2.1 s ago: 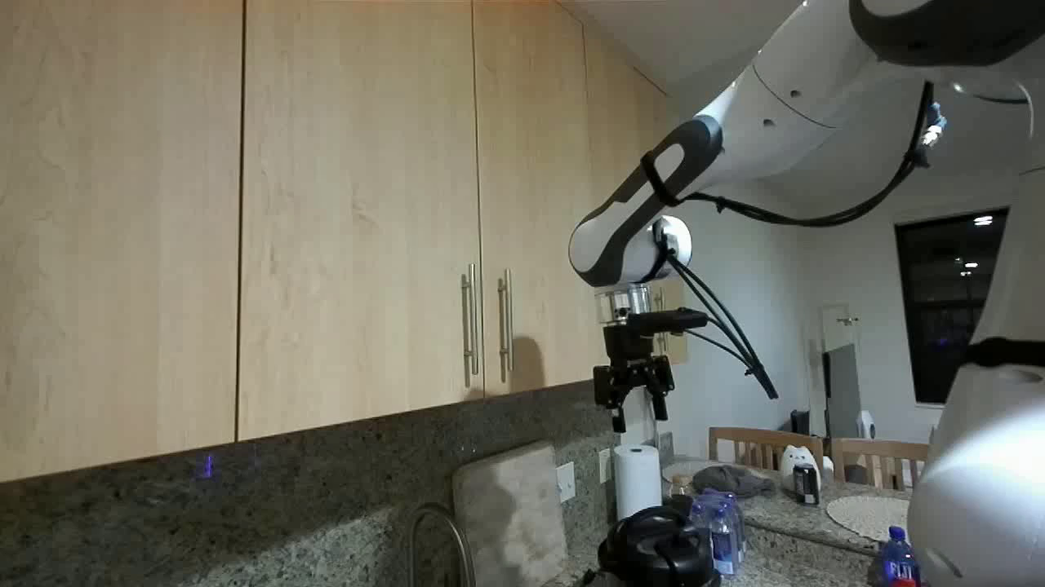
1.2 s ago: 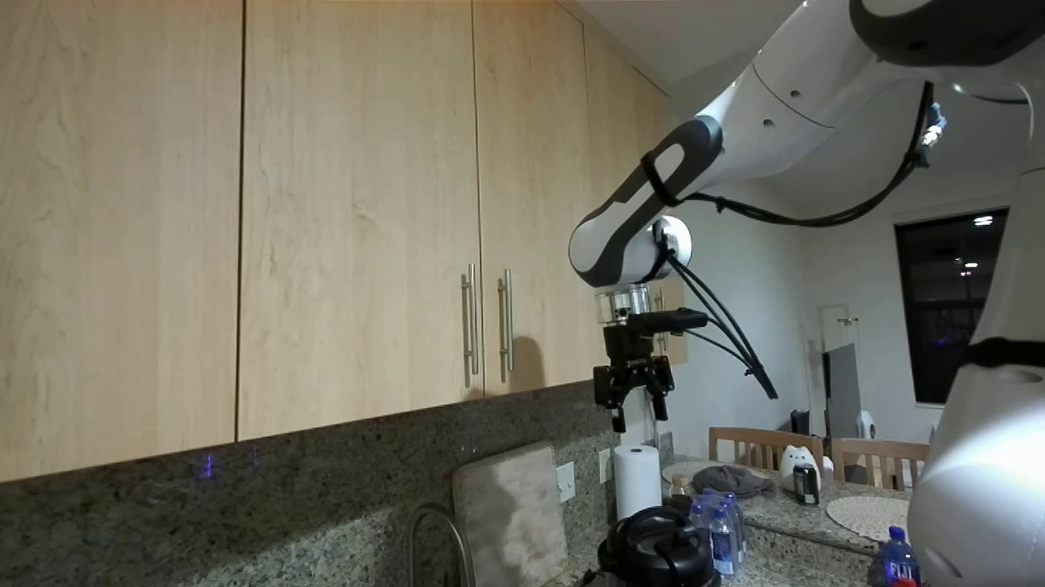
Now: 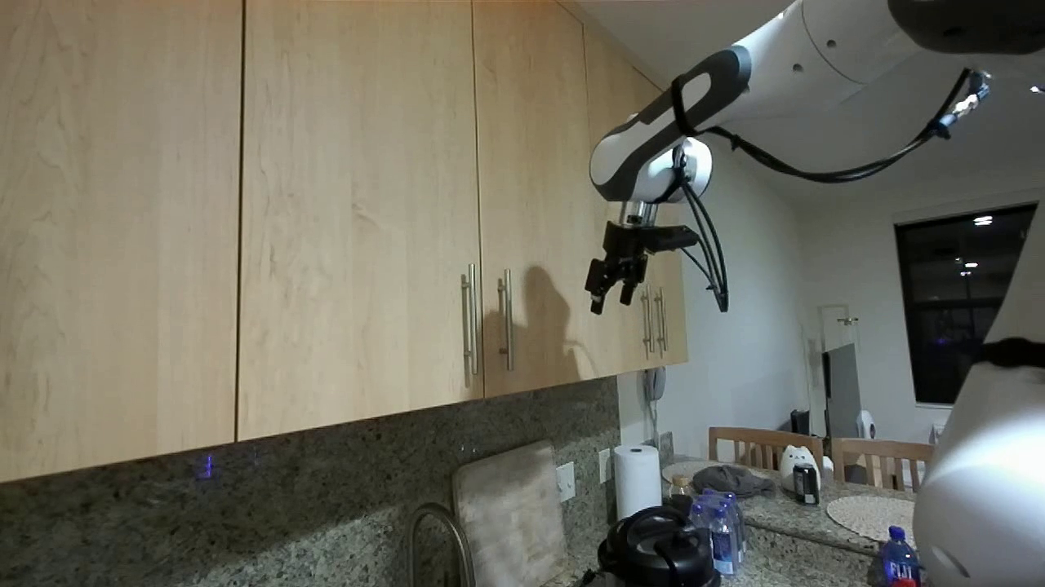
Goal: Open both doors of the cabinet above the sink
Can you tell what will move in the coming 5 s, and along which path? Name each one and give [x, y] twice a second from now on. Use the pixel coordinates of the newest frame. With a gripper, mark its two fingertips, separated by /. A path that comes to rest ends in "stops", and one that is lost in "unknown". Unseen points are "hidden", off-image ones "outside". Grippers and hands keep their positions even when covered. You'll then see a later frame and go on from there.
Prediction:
gripper: [624, 304]/[597, 312] [586, 287]/[569, 294] [570, 305]/[560, 309] [565, 314]/[539, 318] [561, 320]/[529, 324] [554, 310]/[518, 314] [548, 309]/[507, 314] [540, 319]/[497, 323] [547, 310]/[505, 314] stops

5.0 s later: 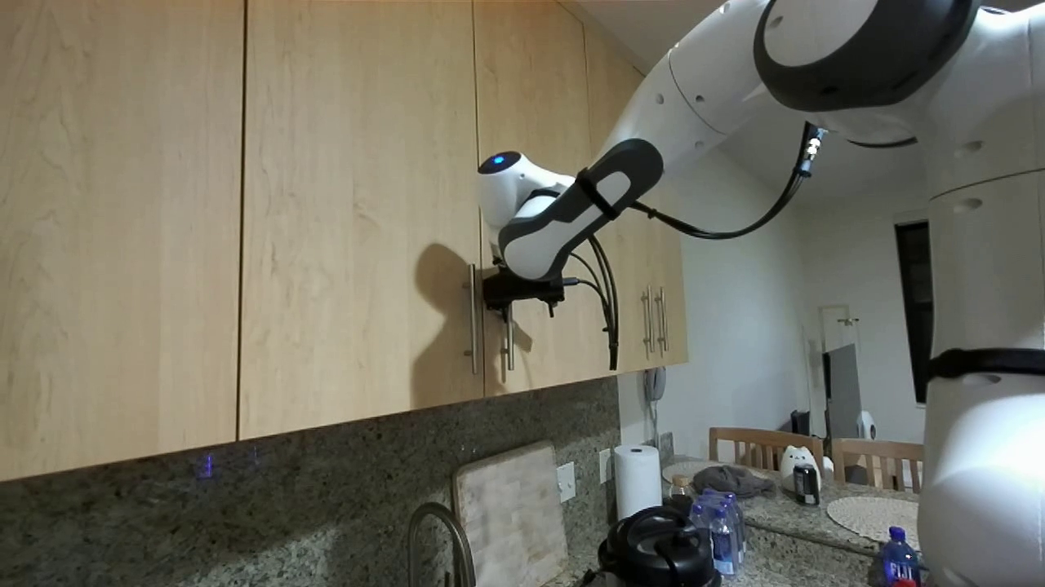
light wooden cabinet door: [536, 191] [536, 191] [539, 189] [546, 187] [554, 185] [564, 182] [573, 180] [591, 178] [610, 178] [631, 180] [640, 181]
gripper: [550, 313]/[509, 318] [550, 315]/[509, 318] [555, 317]/[513, 318] [571, 320]/[528, 318] [592, 317]/[548, 317] [608, 315]/[564, 316] [628, 315]/[586, 316] [652, 314]/[612, 315] [680, 314]/[645, 313] [710, 315]/[682, 312] [726, 314]/[701, 311]

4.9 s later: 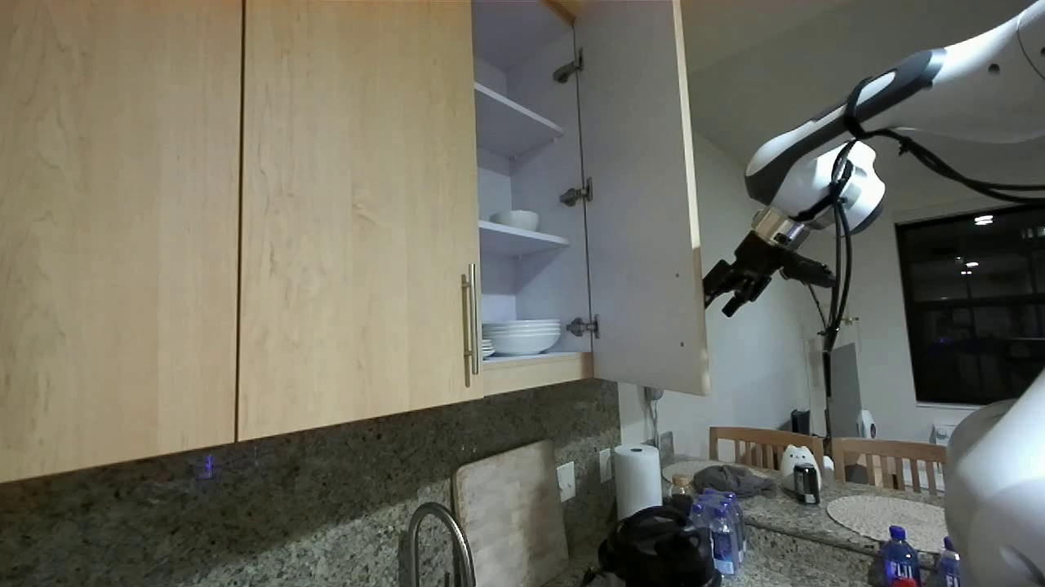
gripper: [725, 315]/[698, 311] [761, 307]/[748, 312] [751, 305]/[745, 310] [738, 309]/[728, 313] [738, 304]/[720, 308] [679, 269]/[653, 275] [621, 264]/[582, 275] [627, 273]/[584, 286] [652, 272]/[607, 285] [674, 268]/[631, 281] [691, 263]/[648, 276]

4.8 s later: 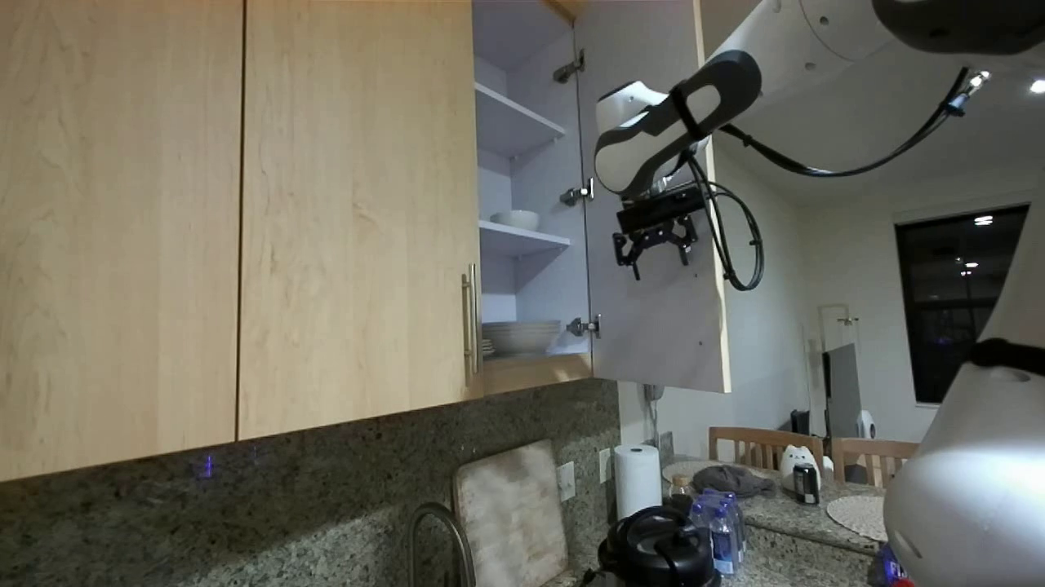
gripper: [683, 264]/[640, 277] [704, 266]/[662, 276] [727, 275]/[686, 280] [723, 284]/[684, 288] [678, 311]/[640, 311] [618, 310]/[581, 311] [565, 292]/[533, 293] [538, 289]/[518, 289] [518, 287]/[508, 282] [497, 298]/[491, 291] [486, 299]/[479, 294]

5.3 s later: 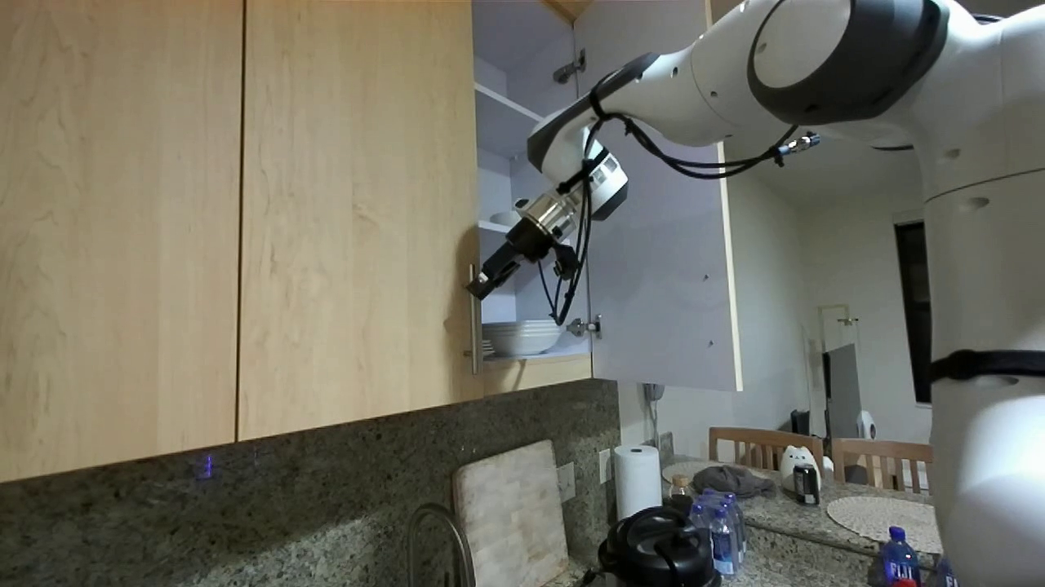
gripper: [478, 298]/[471, 293] [468, 301]/[461, 296] [465, 302]/[457, 295] [461, 307]/[448, 299] [464, 325]/[445, 318] [463, 319]/[438, 309] [467, 316]/[440, 308] [467, 317]/[445, 310] [467, 317]/[450, 316] [468, 317]/[452, 319] [471, 318]/[461, 328]

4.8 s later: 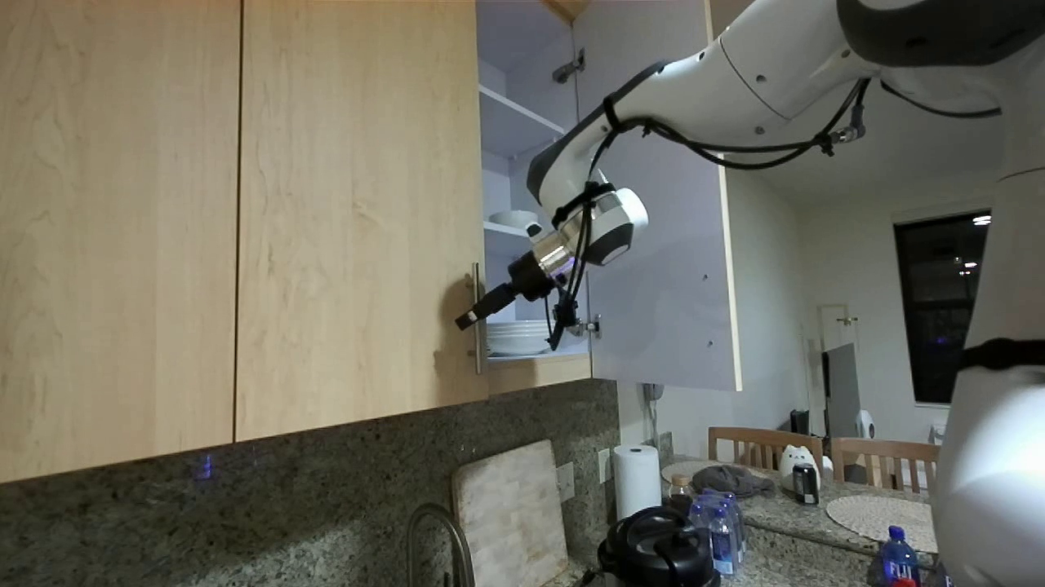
gripper: [471, 318]/[458, 325] [471, 318]/[463, 332] [472, 319]/[466, 336] [475, 318]/[469, 335] [477, 317]/[471, 334] [478, 317]/[475, 338] stops

